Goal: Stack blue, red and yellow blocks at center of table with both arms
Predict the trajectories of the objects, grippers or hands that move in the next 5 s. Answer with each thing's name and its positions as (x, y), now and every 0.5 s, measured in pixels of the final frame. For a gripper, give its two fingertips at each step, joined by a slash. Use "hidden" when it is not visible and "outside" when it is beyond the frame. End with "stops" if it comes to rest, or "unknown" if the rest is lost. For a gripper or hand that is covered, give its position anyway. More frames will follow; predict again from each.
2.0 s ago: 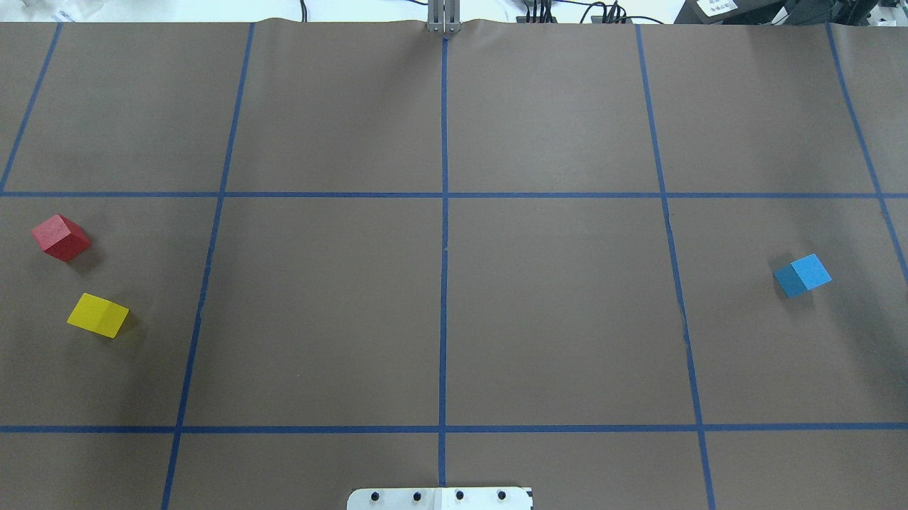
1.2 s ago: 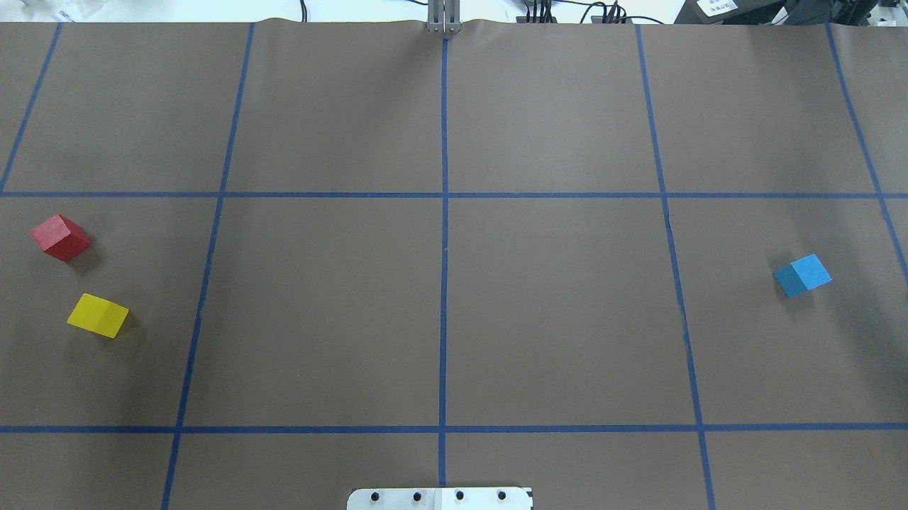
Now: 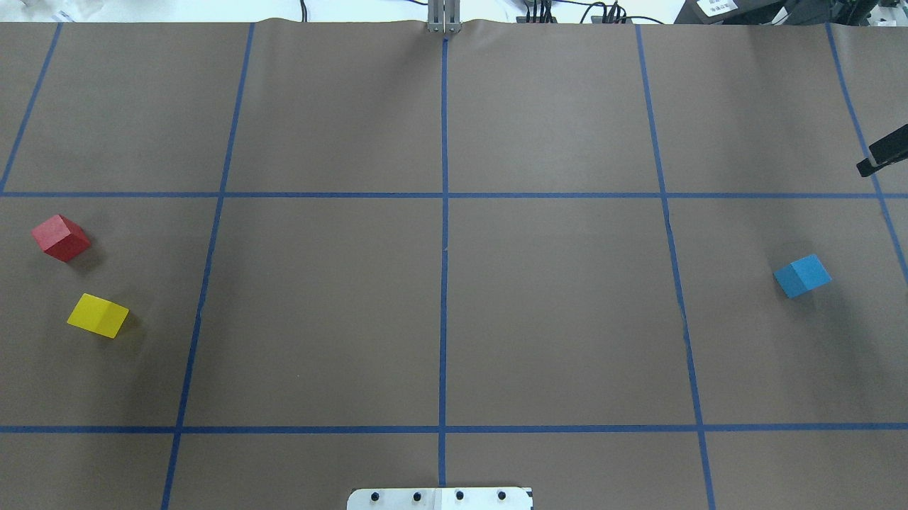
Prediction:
blue block: (802, 276) (802, 276) (802, 276) (802, 276) (802, 276) (746, 234) (668, 173) (532, 171) (468, 206) (451, 229) (446, 239)
robot's right gripper: (858, 173)/(907, 167) (829, 237)/(873, 227) (792, 264)/(836, 253) (788, 279)/(828, 263) (784, 284)/(818, 269) (777, 265)/(799, 256) (665, 174)/(691, 167) (514, 167)/(543, 163) (450, 214)/(479, 212) (434, 233)/(463, 232) (429, 241)/(458, 240)

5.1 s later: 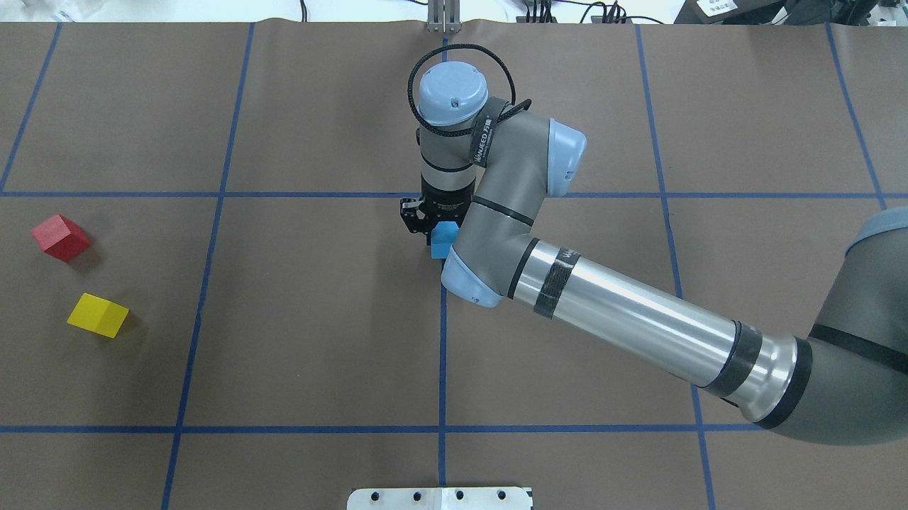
red block: (61, 238) (61, 238) (61, 238) (61, 238) (61, 238) (61, 238) (61, 238) (66, 235) (106, 207) (220, 184) (343, 205)
robot's left gripper: outside outside outside/(3, 172) outside/(34, 187) (7, 231)/(63, 210) (17, 246)/(72, 225) (22, 249)/(74, 229) (47, 240)/(78, 229) (77, 212)/(109, 205) (205, 177)/(242, 176) (328, 212)/(363, 206)
robot's right gripper: (427, 241)/(459, 241) (412, 212)/(464, 215) (469, 158)/(523, 165) (531, 142)/(583, 145) (554, 136)/(605, 136) (558, 135)/(609, 136) (560, 133)/(611, 134) (576, 129)/(627, 131) (638, 115)/(689, 117) (759, 111)/(810, 107) (835, 137)/(885, 127)

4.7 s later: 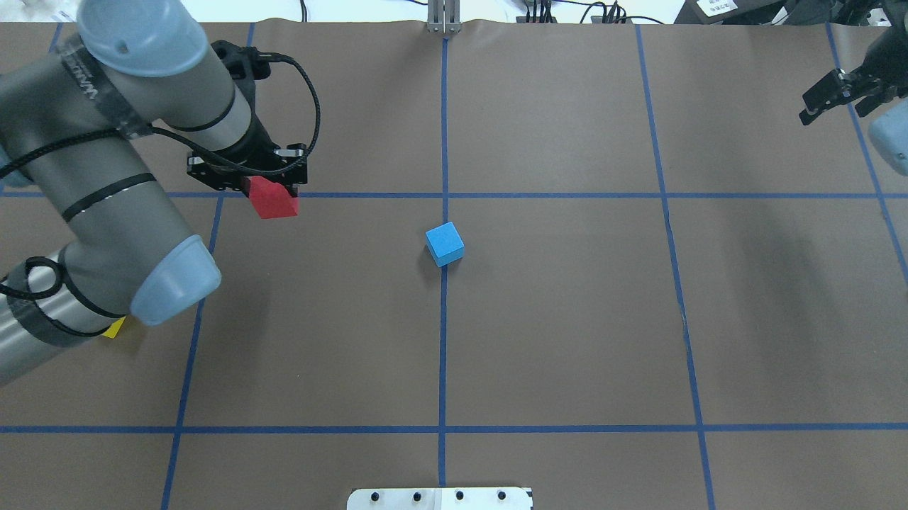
red block: (272, 195) (389, 211) (429, 206) (444, 221) (444, 227) stops
robot's left gripper: (256, 193)/(293, 191) (370, 213)/(405, 205) (417, 208)/(447, 195) (425, 224)/(454, 211) (427, 228)/(455, 215) (428, 232)/(457, 220) (429, 235)/(458, 223) (427, 235)/(460, 221) (418, 230)/(464, 210) (384, 204)/(440, 183) (223, 231)/(286, 231)
robot's right gripper: (798, 121)/(849, 114) (848, 146)/(898, 134) stops

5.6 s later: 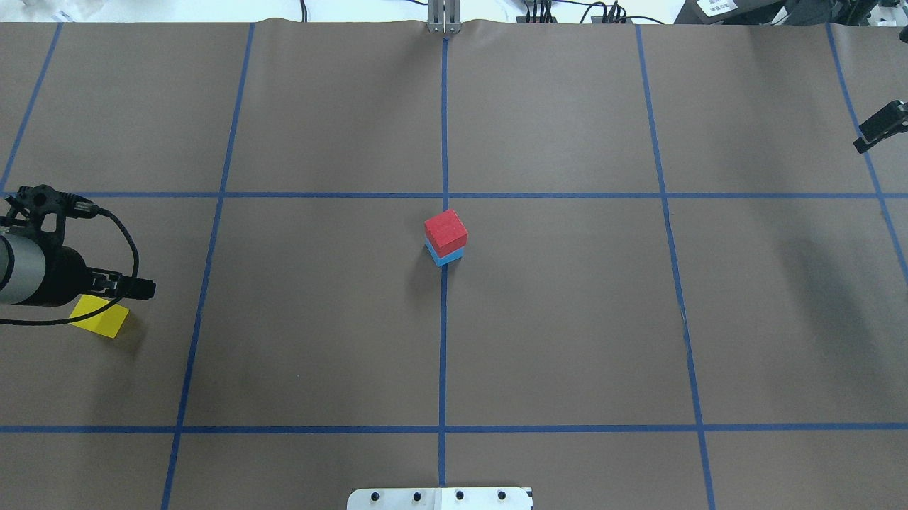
yellow block: (98, 315) (98, 315) (98, 315) (98, 315) (96, 312) (90, 303) (112, 269) (220, 212) (347, 199) (420, 198) (441, 203)
robot's left gripper: (98, 278)/(153, 288) (77, 291)/(131, 301) (70, 296)/(124, 306) (69, 299)/(123, 309) (72, 302)/(125, 311) (90, 306)/(120, 311) (92, 261)/(124, 261) (198, 197)/(237, 192) (343, 196)/(380, 185) (400, 195)/(433, 183) (420, 203)/(450, 188)

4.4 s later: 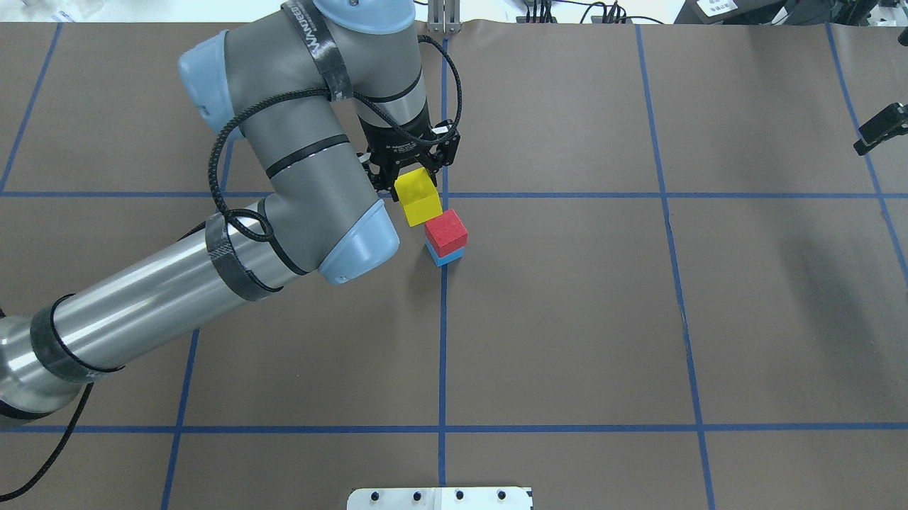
yellow block: (417, 197) (440, 202) (443, 208) (445, 215) stops
robot's left gripper: (396, 195)/(429, 183) (419, 202)/(449, 188) (423, 207)/(453, 193) (425, 217)/(454, 203) (425, 220)/(454, 206) (426, 219)/(455, 205) (420, 220)/(457, 202) (406, 204)/(460, 179) (280, 203)/(344, 194) (61, 182)/(130, 193) outside
robot's right gripper: (854, 151)/(904, 139) (854, 152)/(904, 140) (855, 153)/(905, 141) (855, 152)/(905, 141) (855, 153)/(905, 141) (855, 152)/(904, 140) (854, 151)/(904, 140) (854, 151)/(903, 139) (861, 147)/outside (896, 143)/outside outside

